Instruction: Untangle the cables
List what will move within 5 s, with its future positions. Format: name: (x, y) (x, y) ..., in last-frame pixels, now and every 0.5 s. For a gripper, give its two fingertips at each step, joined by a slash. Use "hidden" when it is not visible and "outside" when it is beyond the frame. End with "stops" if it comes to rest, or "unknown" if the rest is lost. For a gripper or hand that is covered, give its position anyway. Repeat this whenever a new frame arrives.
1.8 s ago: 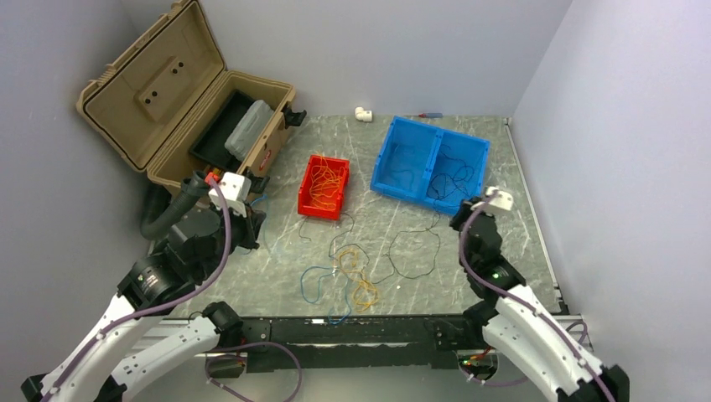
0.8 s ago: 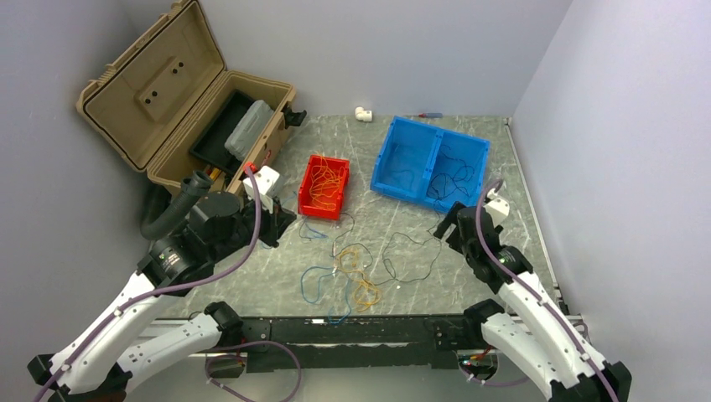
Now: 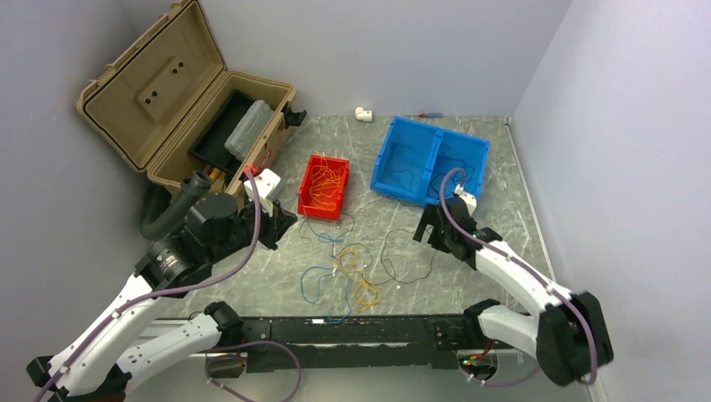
black cable: (405, 257) (405, 257) (402, 255) (391, 246) (404, 214) (441, 167) (464, 149) (467, 149) (460, 173) (455, 180) (451, 182)
blue cable: (317, 228) (289, 217) (305, 226) (292, 220) (306, 225) stops
robot's right gripper: (417, 234)/(446, 245) (416, 224)/(437, 246) (407, 220)/(425, 242) (411, 230)/(411, 230) (427, 192)/(428, 192) (457, 152)/(458, 153) (496, 132)/(496, 133) (504, 126)/(504, 126) (486, 162)/(486, 162) (466, 169)/(466, 169) (453, 179)/(459, 183)

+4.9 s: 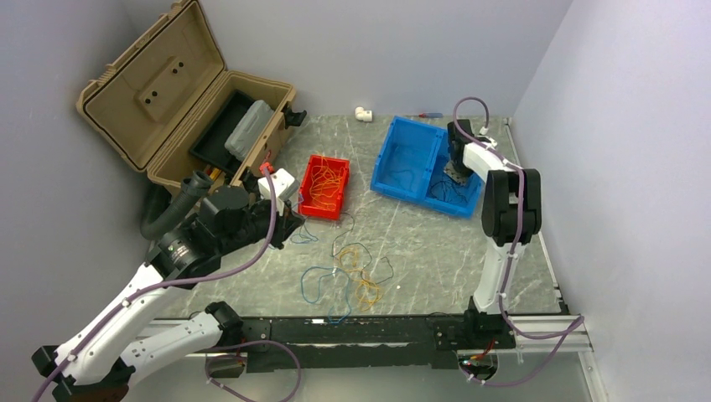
blue cable: (303, 227) (310, 223) (319, 213) (362, 165) (386, 150) (397, 159) (400, 165) stops
robot's left gripper: (304, 219)/(304, 219) (307, 220)/(307, 220) (322, 199)/(322, 199) (366, 150)/(366, 150) (407, 123)/(407, 123) (417, 140)/(417, 140) (408, 148)/(418, 148) (380, 138)/(407, 145) (339, 195)/(366, 210) (310, 230)/(336, 243) (305, 243)/(332, 255)
robot's right gripper: (455, 182)/(457, 183) (461, 149)/(475, 162) (434, 166)/(457, 177) (455, 169)/(479, 181) (470, 173)/(495, 188) (478, 174)/(504, 190) (479, 175)/(504, 192) (466, 183)/(493, 198) (420, 222)/(441, 226) (382, 250)/(399, 245) (353, 252)/(367, 242)

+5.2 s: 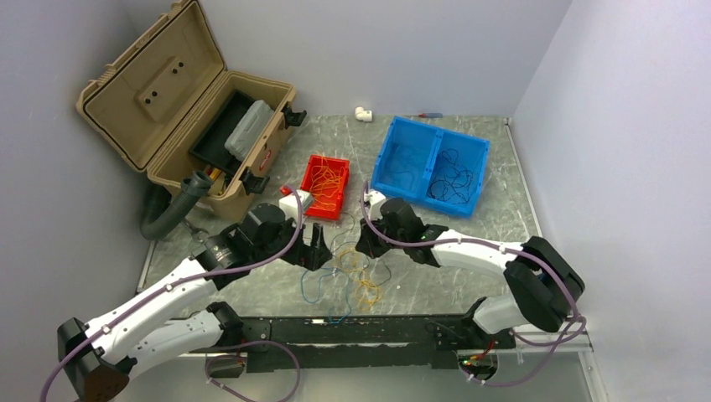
black cable: (353, 248) (356, 231) (367, 211) (377, 198) (384, 184) (385, 163) (388, 145) (391, 140) (428, 125) (474, 125) (468, 142)
blue cable: (327, 290) (328, 289) (337, 286) (352, 281) (362, 274) (367, 269) (369, 274) (370, 263) (387, 261) (398, 260) (404, 261)
orange cable: (359, 276) (358, 267) (362, 258) (371, 250) (374, 243) (375, 233) (379, 228) (390, 215) (401, 213) (431, 215) (439, 219)
robot's left gripper: (304, 243)/(330, 255) (301, 240)/(328, 252) (304, 232)/(329, 246) (327, 238)/(348, 255) (346, 242)/(361, 270) (350, 237)/(364, 267) (363, 231)/(378, 259) (394, 212)/(401, 223) (386, 235)/(386, 235) (368, 249)/(368, 249) (351, 252)/(351, 252)
robot's right gripper: (356, 248)/(356, 247) (356, 213)/(357, 213) (386, 180)/(387, 180) (397, 173)/(397, 173) (402, 163)/(403, 163) (406, 128)/(406, 128) (403, 118)/(403, 118) (410, 117)/(410, 117) (454, 99)/(454, 99) (492, 102)/(492, 102) (490, 108)/(490, 109)

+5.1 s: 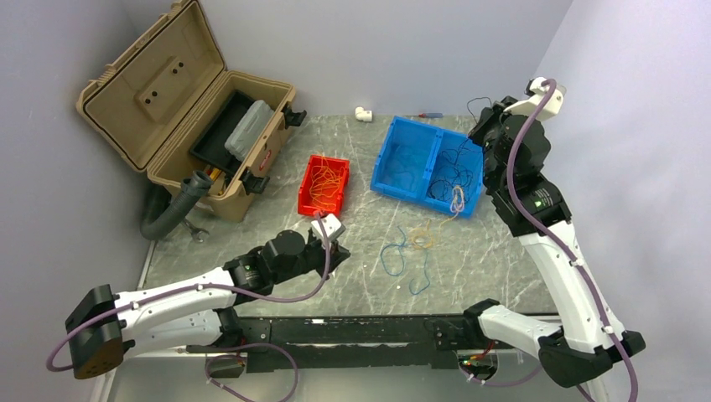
black cable: (467, 147) (452, 140) (439, 128) (438, 128) (460, 126) (477, 129) (463, 145) (458, 159) (455, 170) (453, 176) (453, 178)
blue cable: (405, 261) (405, 262) (405, 263) (405, 263) (403, 263) (389, 260) (374, 255) stops
orange cable: (441, 220) (430, 221) (425, 217) (423, 217) (411, 233) (382, 257) (360, 259) stops
robot's left gripper: (349, 252)/(349, 253) (373, 220)/(392, 247) (405, 194)/(423, 225) (431, 198)/(435, 205) (402, 229)/(402, 229) (358, 234)/(358, 234) (339, 237)/(339, 237) stops
robot's right gripper: (486, 109)/(486, 110) (478, 97)/(479, 98) (456, 100)/(457, 100) (454, 101)/(455, 101) (487, 93)/(488, 93) (500, 94)/(501, 95) (480, 108)/(481, 108) (480, 124)/(480, 124) (476, 150)/(477, 150) (470, 159)/(470, 159) (464, 148)/(465, 148)

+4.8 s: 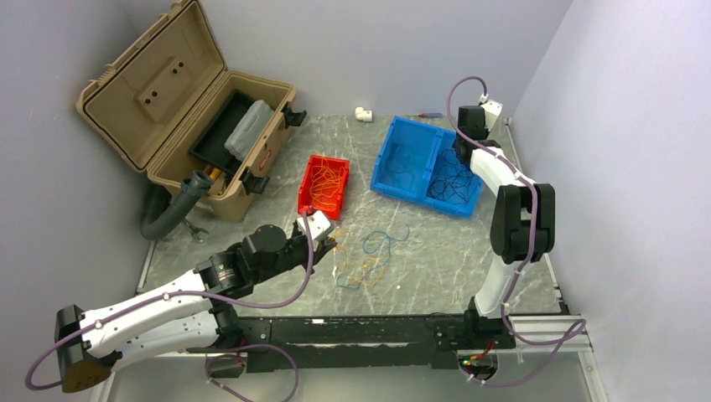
blue cable: (371, 255) (371, 255) (370, 254) (362, 253) (356, 252) (353, 251) (351, 251) (352, 243) (384, 238) (414, 224) (457, 218)
orange cable: (357, 259) (357, 259) (354, 257) (350, 250) (348, 247) (346, 248) (345, 249) (343, 249) (313, 220) (313, 214) (226, 211)
robot's left gripper: (336, 242)/(336, 242) (336, 242)/(336, 242) (336, 238)/(336, 238) (338, 226)/(338, 226) (337, 228)/(337, 228) (334, 232)/(334, 232) (333, 233)/(333, 233) (325, 234)/(325, 234) (267, 200)/(267, 200) (243, 196)/(243, 196) (222, 196)/(222, 196)
robot's right gripper: (467, 146)/(468, 146) (457, 163)/(460, 164) (440, 142)/(469, 151) (383, 226)/(408, 222) (373, 229)/(397, 246) (371, 239)/(388, 266) (359, 235)/(368, 262) (362, 244)/(362, 244) (412, 237)/(412, 237) (454, 217)/(454, 217) (479, 215)/(480, 216)

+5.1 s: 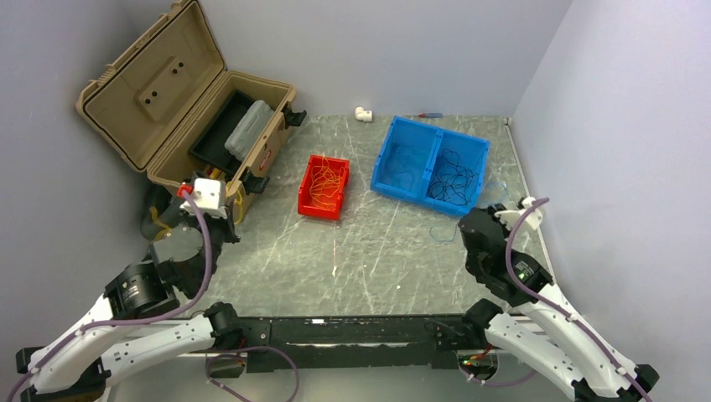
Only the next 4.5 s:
blue cable: (467, 217) (460, 162) (428, 128) (410, 155) (404, 167) stops
orange cable: (206, 211) (252, 213) (258, 219) (283, 222) (274, 224) (289, 219) (297, 211) (297, 189) (310, 178) (316, 180)
robot's left gripper: (232, 197)/(232, 197) (251, 198)/(251, 198) (261, 200)/(261, 200) (267, 200)/(267, 200) (270, 201)/(270, 201) (273, 202)/(273, 202) (285, 193)/(285, 193) (292, 145)/(292, 145) (301, 123)/(301, 123) (306, 125)/(306, 125)
robot's right gripper: (475, 208)/(475, 209) (446, 161)/(447, 161) (433, 129)/(433, 129) (416, 140)/(416, 140) (408, 158)/(414, 158) (405, 141)/(425, 142) (405, 147)/(433, 148) (419, 154)/(449, 154) (425, 159)/(456, 159) (425, 163)/(455, 163)

